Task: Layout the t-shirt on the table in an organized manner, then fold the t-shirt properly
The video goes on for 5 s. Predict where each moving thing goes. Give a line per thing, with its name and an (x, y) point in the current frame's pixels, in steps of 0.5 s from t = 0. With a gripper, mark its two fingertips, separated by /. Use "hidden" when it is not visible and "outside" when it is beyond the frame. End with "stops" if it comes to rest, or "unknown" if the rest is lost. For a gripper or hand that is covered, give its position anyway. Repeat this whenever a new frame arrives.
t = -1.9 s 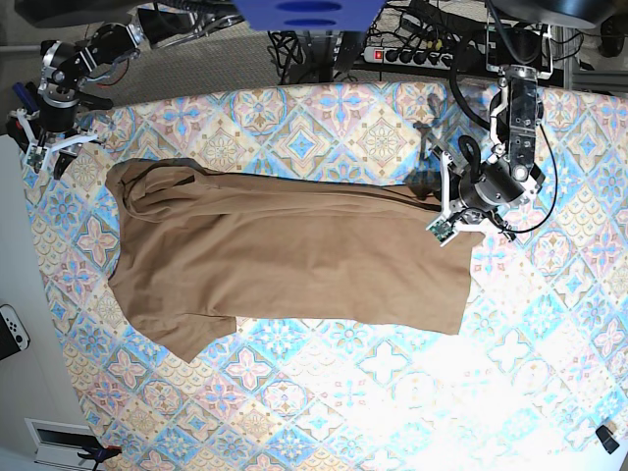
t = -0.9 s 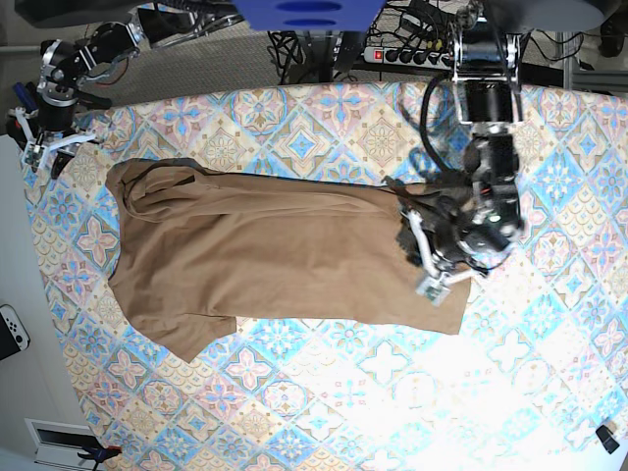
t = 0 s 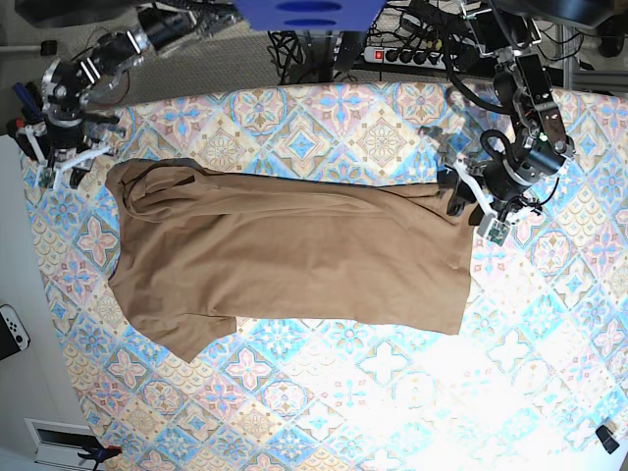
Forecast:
robot's left gripper: (467, 228)/(449, 219) (465, 225)/(447, 217) (465, 225)/(447, 217) (464, 221)/(446, 212) (451, 224)/(434, 215) (452, 225)/(435, 216) (452, 225)/(435, 216) (490, 231)/(464, 222) (499, 232)/(475, 227) (489, 226)/(467, 223) (442, 216)/(440, 216)
robot's right gripper: (73, 172)/(56, 166) (84, 152)/(67, 146) (105, 166)/(64, 156) (103, 171)/(69, 162) (84, 180)/(52, 165) (110, 175)/(81, 160) (130, 166)/(102, 151) (145, 177)/(114, 165) (145, 169)/(114, 157) stops

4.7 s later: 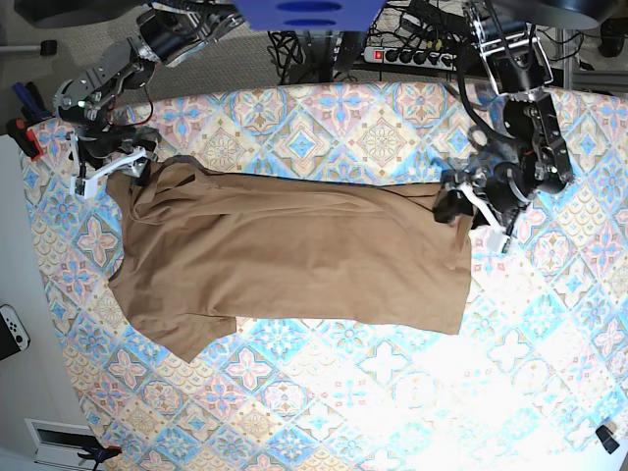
brown t-shirt: (283, 253) (284, 249) (286, 246) (288, 239) (290, 231) (290, 229) (292, 227) stops
robot's left gripper: (463, 225)/(442, 219) (441, 216)/(440, 216) (447, 201)/(445, 201) (465, 191)/(463, 191) (471, 187)/(469, 186) (473, 186)/(460, 181) (492, 176)/(476, 169) (495, 183)/(478, 175) (494, 181)/(478, 174) (515, 201)/(497, 194) (511, 197)/(492, 190)
robot's right gripper: (145, 169)/(115, 157) (132, 164)/(127, 162) (134, 151)/(133, 150) (129, 140)/(127, 140) (117, 134)/(116, 134) (126, 128)/(108, 122) (118, 135)/(99, 129) (101, 128)/(81, 122) (122, 150)/(102, 147) (94, 142)/(73, 138) (95, 145)/(74, 141)

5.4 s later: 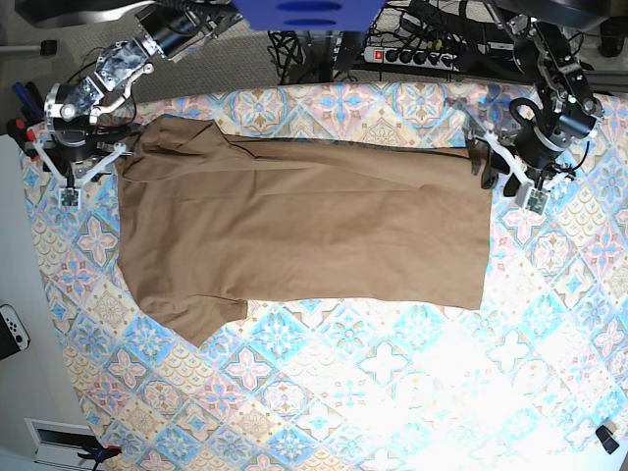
robot's left gripper: (501, 201)/(483, 193) (477, 206)/(458, 198) (452, 203)/(434, 193) stops
robot's right gripper: (90, 162)/(69, 159) (89, 187)/(67, 185) (126, 135)/(104, 134) (155, 140)/(132, 142) (168, 139)/(146, 141) (147, 131)/(124, 132) (140, 163)/(118, 163) (146, 149)/(125, 149) (149, 143)/(128, 143) (159, 138)/(137, 139) (156, 139)/(156, 139)

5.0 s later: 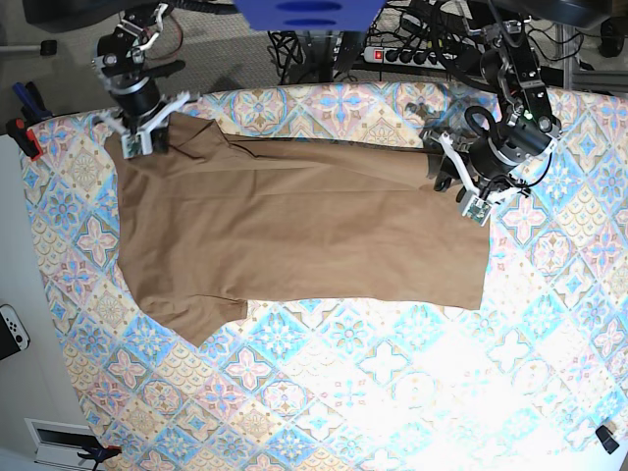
robot's right gripper: (156, 139)/(156, 139) (149, 146)/(149, 146) (145, 173)/(145, 173) (129, 215)/(129, 215) (138, 144)/(113, 144) (137, 144)/(112, 143) (152, 127)/(127, 127) (165, 120)/(142, 119) (154, 118)/(154, 118) (146, 134)/(145, 135) (138, 196)/(138, 196)

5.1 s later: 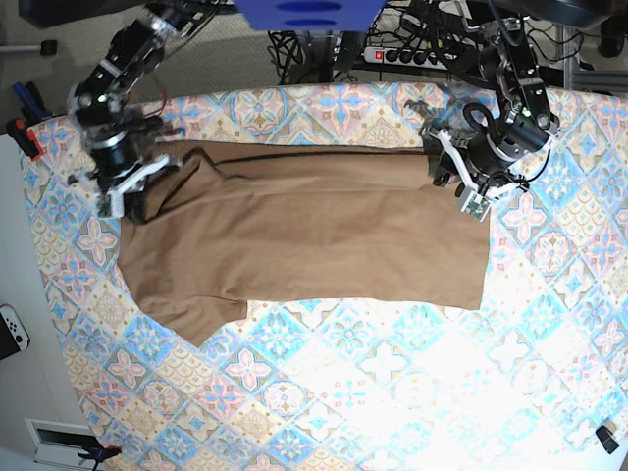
brown t-shirt: (294, 229) (287, 240) (287, 240) (287, 240) (287, 240) (287, 240) (287, 240) (287, 240) (279, 233) (269, 223) (270, 205)
robot's left gripper: (453, 200)/(435, 190) (453, 201)/(435, 191) (452, 201)/(434, 191) (459, 225)/(435, 213) (485, 206)/(457, 196) (497, 203)/(468, 193) (510, 204)/(483, 199) (472, 196)/(448, 191) (438, 191)/(437, 191) (440, 174)/(439, 173) (458, 162)/(457, 162)
robot's right gripper: (134, 208)/(134, 208) (114, 219)/(113, 219) (134, 217)/(102, 216) (105, 223)/(73, 219) (83, 175)/(56, 163) (132, 172)/(110, 159) (128, 173)/(106, 161) (128, 173)/(106, 161) (120, 168)/(110, 162) (96, 155)/(96, 154) (98, 117)/(98, 116)

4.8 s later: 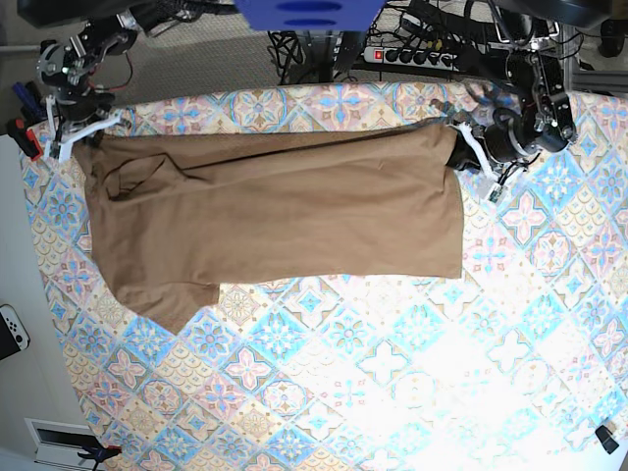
brown t-shirt: (268, 212) (272, 197) (272, 195) (272, 195) (272, 195) (272, 195) (272, 195) (272, 195) (273, 195) (272, 197) (270, 201)
robot's left gripper: (451, 166)/(450, 166) (468, 158)/(467, 158) (475, 162)/(456, 154) (491, 167)/(469, 156) (485, 190)/(462, 178) (469, 224)/(444, 212) (470, 224)/(445, 212) (479, 240)/(454, 228) stops
robot's right gripper: (98, 128)/(97, 127) (99, 116)/(99, 115) (107, 119)/(90, 112) (93, 128)/(72, 120) (72, 142)/(49, 134) (60, 233)/(34, 230) (85, 267)/(61, 268) (120, 286)/(98, 286) (139, 266)/(119, 267) (109, 265)/(107, 265) (114, 236)/(112, 237)

